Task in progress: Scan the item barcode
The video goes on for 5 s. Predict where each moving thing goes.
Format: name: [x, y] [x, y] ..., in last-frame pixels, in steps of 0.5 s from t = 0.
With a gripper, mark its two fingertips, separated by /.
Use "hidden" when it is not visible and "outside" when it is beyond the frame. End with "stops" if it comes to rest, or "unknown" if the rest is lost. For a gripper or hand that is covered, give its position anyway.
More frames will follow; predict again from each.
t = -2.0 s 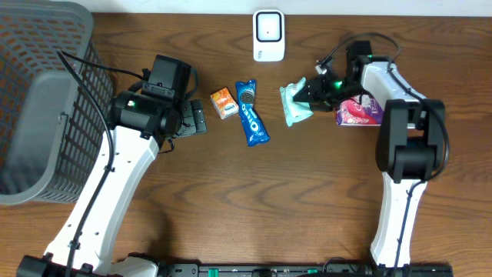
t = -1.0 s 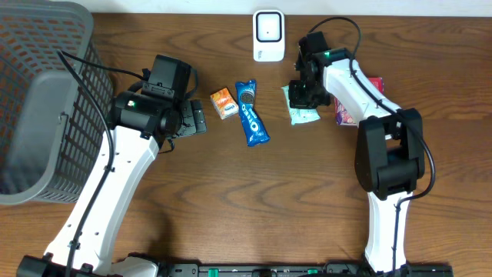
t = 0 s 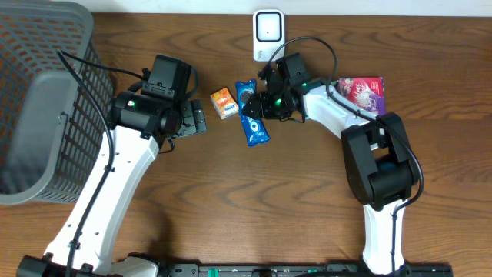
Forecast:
blue Oreo pack: [251, 112] [278, 110] [293, 102] [289, 105] [286, 108] [288, 110] [298, 109] stops
small orange packet: [224, 103] [224, 103] [224, 103] [224, 103] [224, 103] [224, 103] [224, 103] [232, 107] [246, 106] stops
right gripper: [243, 109]/[247, 115] [273, 102]/[279, 110] [269, 106]/[283, 108] [271, 104]/[284, 108] [274, 103]/[285, 108] [263, 97]/[273, 104] [232, 86]/[239, 95] [228, 97]/[236, 107] [245, 95]/[255, 105] [319, 72]/[323, 86] [369, 71]/[371, 83]

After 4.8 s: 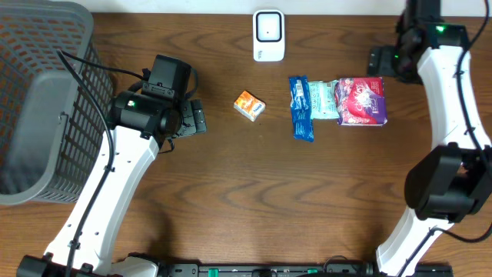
pink and purple packet: [361, 101] [361, 101] [354, 99] [348, 70] [339, 64] [335, 63] [293, 36] [255, 22] [349, 22] [460, 90] [485, 109]
right gripper: [371, 55]/[370, 72] [366, 95]/[372, 100] [359, 99]/[364, 102] [356, 75]/[357, 81] [349, 69]/[349, 75] [346, 68]/[346, 75] [301, 38]/[304, 44] [260, 25]/[262, 32] [354, 29]/[357, 37] [463, 66]/[469, 77] [422, 78]/[434, 89]

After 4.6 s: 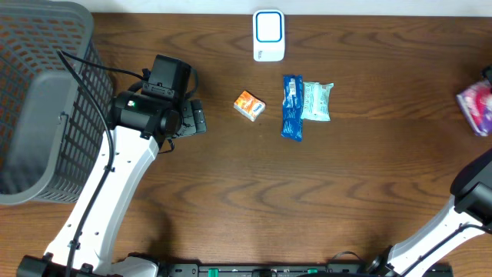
mint green packet: [316, 101] [316, 101] [316, 101] [316, 101] [315, 105] [329, 93] [342, 82] [328, 99] [317, 113] stops
blue Oreo pack: [292, 108] [292, 108] [292, 108] [292, 108] [288, 108] [287, 108] [286, 108] [283, 108] [281, 109] stops
pink and purple packet: [482, 106] [486, 109] [490, 112] stops
right gripper: [484, 75]/[490, 86] [406, 78]/[419, 89] [328, 82]/[348, 92] [316, 102]/[321, 107] [317, 103]/[321, 111] [321, 91]/[327, 98] [326, 79]/[334, 86] [299, 97]/[310, 101] [286, 104]/[297, 108] [322, 77]/[323, 94] [315, 102]/[318, 110]

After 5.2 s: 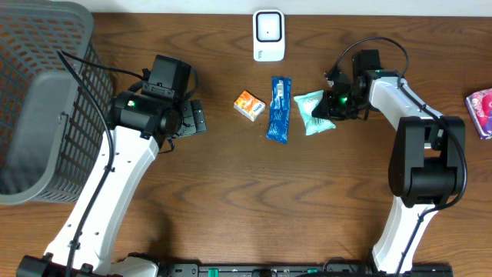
mint green packet: [314, 112] [307, 54] [261, 28] [345, 56] [447, 95] stops
blue Oreo pack: [279, 109] [279, 109] [279, 109] [279, 109] [279, 109] [279, 109] [279, 109] [279, 109] [292, 110] [328, 105] [330, 109]
right gripper: [312, 112]/[316, 116] [304, 55]/[309, 60] [258, 32]/[261, 40] [339, 54]/[343, 61] [437, 84]/[442, 89] [395, 88]/[402, 99] [331, 93]/[332, 106] [281, 97]/[278, 112] [292, 103]/[293, 114] [314, 101]/[328, 106] [315, 103]/[330, 107]

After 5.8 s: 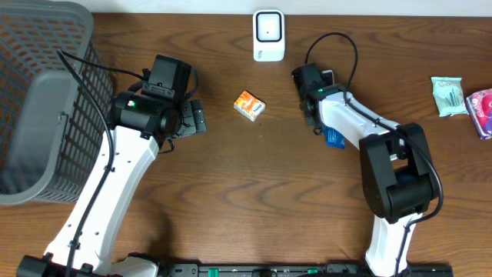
blue Oreo pack: [331, 115] [331, 115] [331, 115] [290, 117] [311, 119] [328, 120] [328, 122] [329, 123] [331, 127] [328, 117] [326, 113]
right gripper: [317, 107]/[333, 107] [317, 109]/[333, 109] [321, 108]/[334, 107] [286, 100]/[285, 111] [318, 99]/[327, 109] [342, 101]/[359, 109] [331, 113]/[348, 117] [321, 125]/[337, 125] [322, 95]/[337, 95] [320, 97]/[333, 98] [321, 92]/[334, 92]

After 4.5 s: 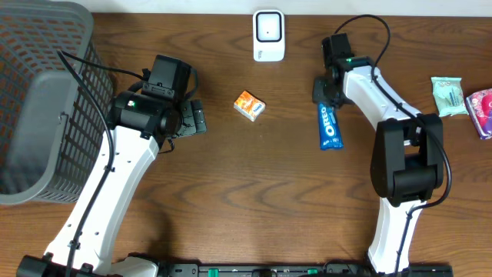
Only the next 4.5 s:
blue Oreo pack: [328, 117] [326, 113] [329, 116] [330, 117] [321, 120] [314, 122] [300, 94] [279, 48] [315, 48] [392, 66]
right gripper: [320, 97]/[333, 98] [321, 92]/[334, 92] [320, 98]/[337, 98] [325, 98]/[332, 105] [315, 99]/[312, 109] [308, 106]/[305, 114] [298, 81]/[297, 89] [279, 35]/[279, 43] [315, 31]/[313, 40] [388, 48]/[386, 57]

